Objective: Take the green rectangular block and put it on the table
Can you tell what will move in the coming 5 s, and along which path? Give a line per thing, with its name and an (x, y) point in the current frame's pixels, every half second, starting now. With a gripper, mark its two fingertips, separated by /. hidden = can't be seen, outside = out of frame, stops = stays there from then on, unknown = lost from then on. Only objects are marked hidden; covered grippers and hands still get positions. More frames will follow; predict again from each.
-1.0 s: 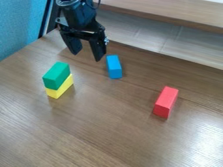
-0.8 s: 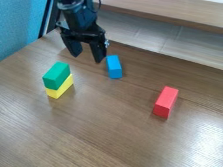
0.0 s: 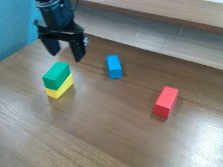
green rectangular block: (56, 76) (56, 76) (56, 76) (56, 76) (61, 76) (73, 76) (86, 76) (102, 95) (116, 119) (114, 125) (113, 126)
robot gripper: (54, 54)/(78, 61) (35, 61)/(58, 66) (35, 72)/(58, 75) (38, 76)/(60, 79) (45, 79)/(66, 82) (59, 78)/(78, 82) (73, 76)/(91, 83) (91, 94)/(107, 102) (106, 116)/(122, 126) (103, 121)/(120, 132) (98, 114)/(118, 125)

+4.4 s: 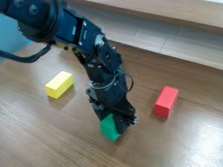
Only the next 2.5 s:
robot gripper: (104, 122)/(121, 133) (99, 115)/(118, 126) (94, 108)/(116, 119) (86, 99)/(110, 109) (67, 84)/(91, 91) (49, 69)/(72, 73)

